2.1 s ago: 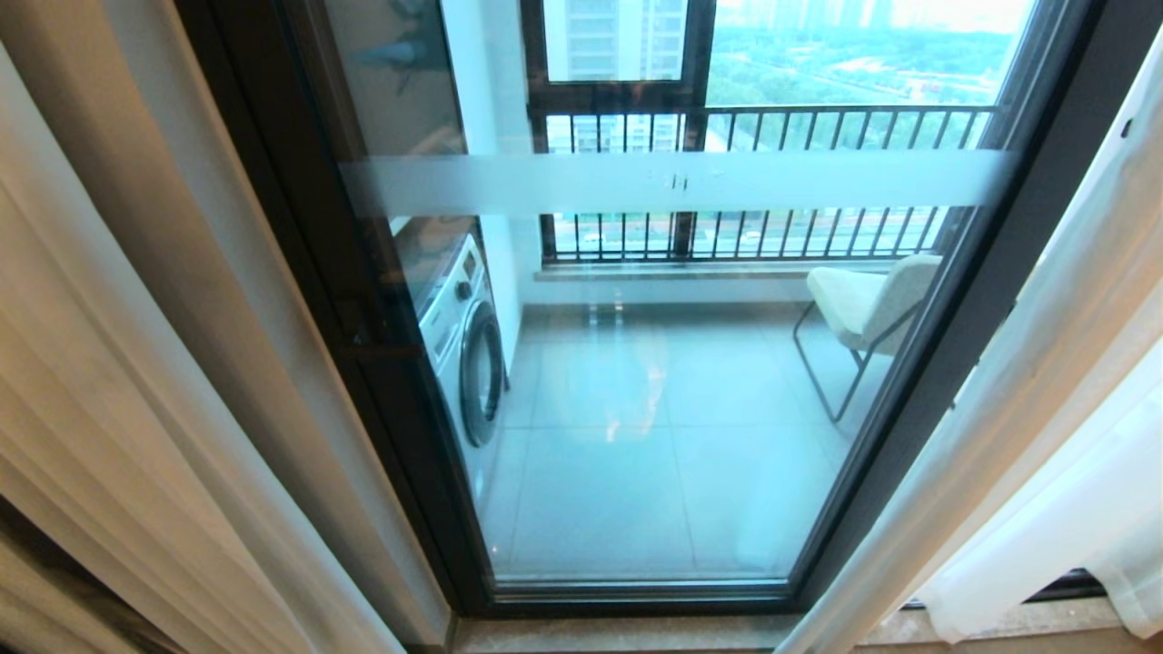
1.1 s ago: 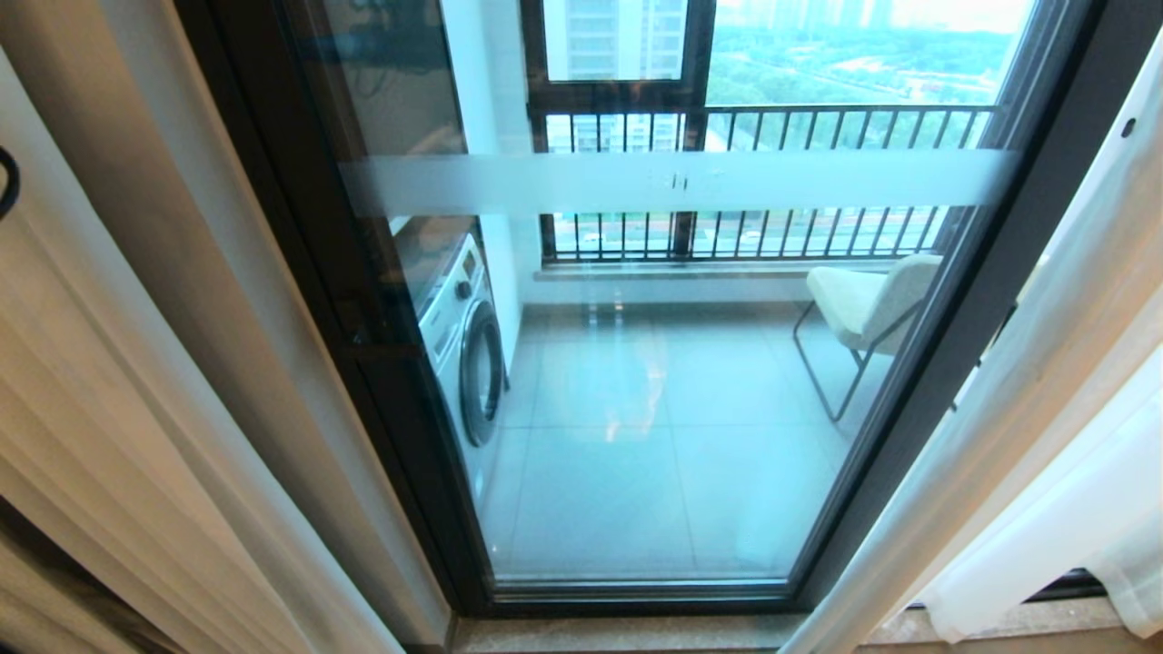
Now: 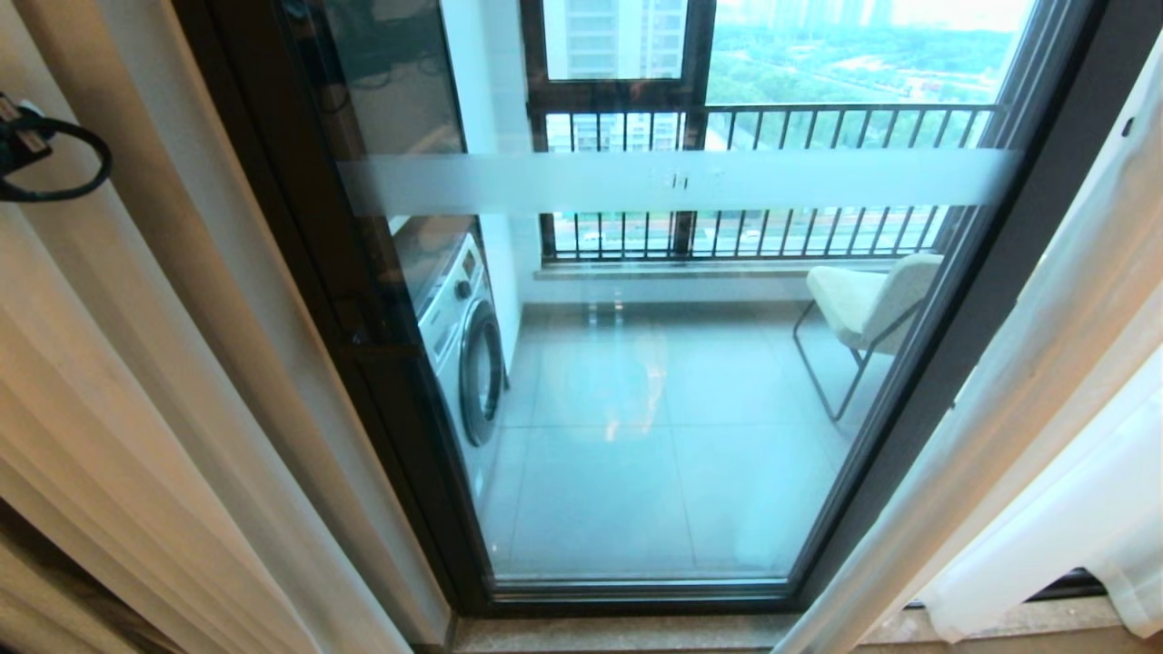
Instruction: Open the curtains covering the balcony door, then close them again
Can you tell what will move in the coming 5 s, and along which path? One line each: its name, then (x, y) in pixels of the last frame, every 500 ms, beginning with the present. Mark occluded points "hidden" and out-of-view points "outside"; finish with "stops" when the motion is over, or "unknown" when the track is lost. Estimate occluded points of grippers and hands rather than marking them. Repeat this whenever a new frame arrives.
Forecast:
white sheer curtain: (131, 411) (133, 408) (133, 408) (130, 409) (128, 411) (127, 411) (125, 408) (123, 405) (127, 399) (141, 393) (156, 389)
robot's left gripper: outside outside outside outside outside outside outside outside (29, 66) (93, 80) (112, 91)

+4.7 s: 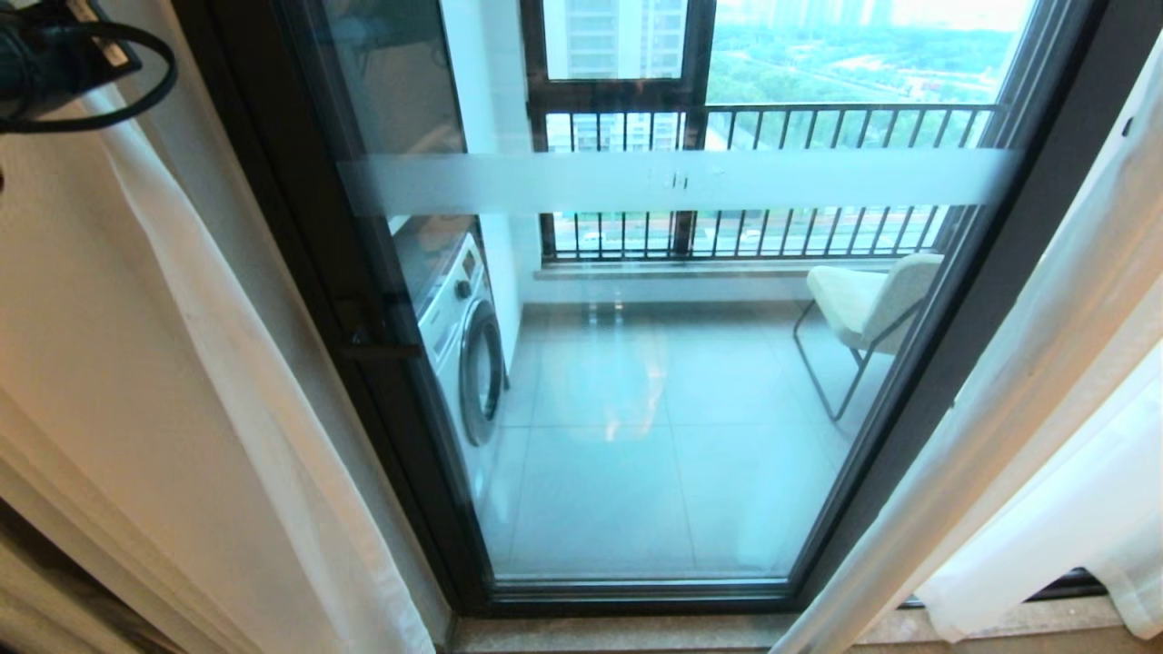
robot's left gripper: (103, 86) (119, 88) (142, 92) (145, 94) (139, 91) (135, 89) (141, 93) (152, 97) (153, 75) stops

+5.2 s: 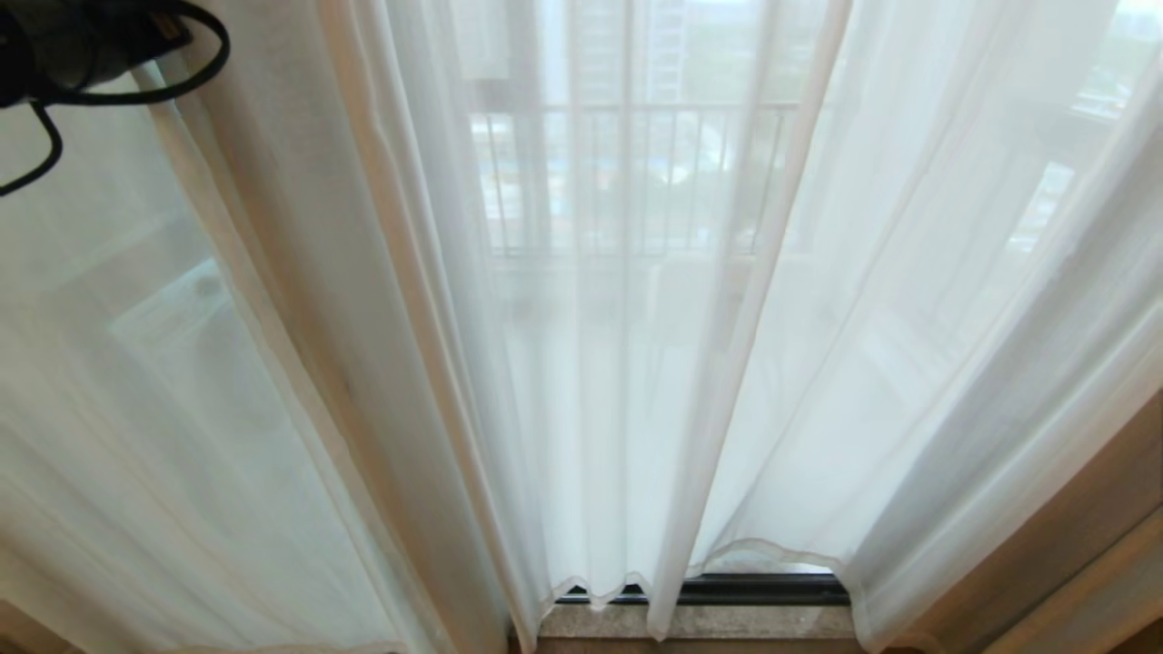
white sheer curtain: (171, 389) (161, 384) (154, 385) (144, 386) (149, 367) (192, 334) (261, 319) (324, 317) (364, 319) (360, 321) (327, 328)
robot's left gripper: (148, 61) (125, 26) outside outside outside outside outside outside (721, 14) (707, 36) (585, 30)

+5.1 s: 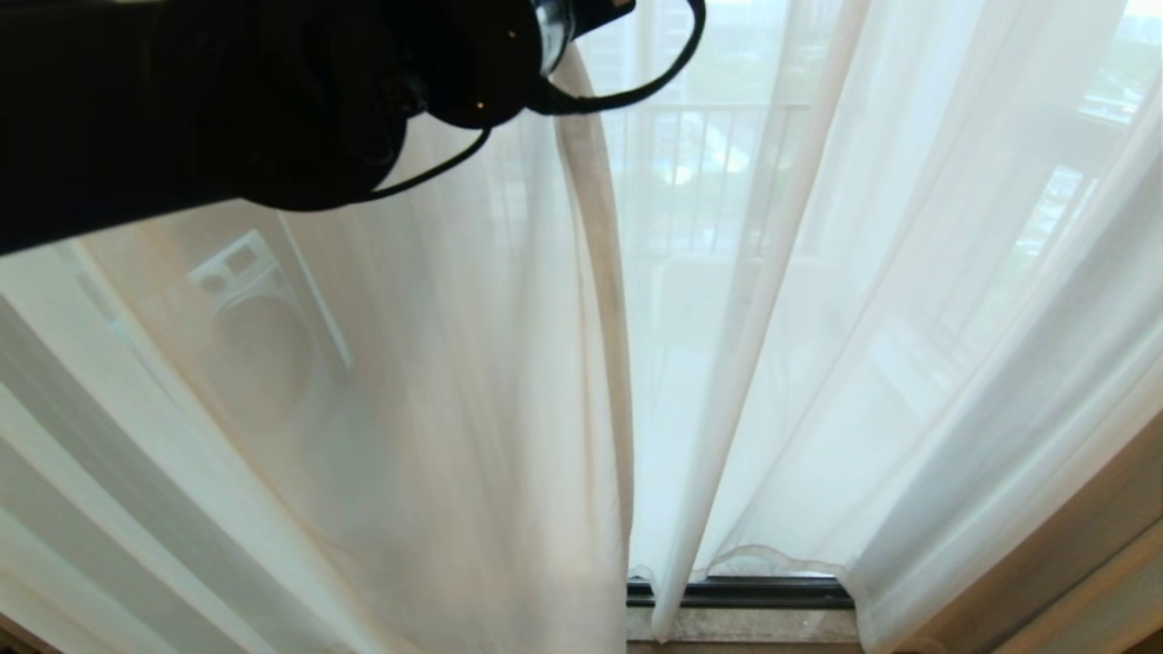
white sheer curtain: (314, 331) (275, 337) (247, 344) (214, 358) (179, 376) (166, 382) (169, 379) stops
robot's left gripper: (548, 19) outside outside outside (45, 25) outside outside outside outside outside outside

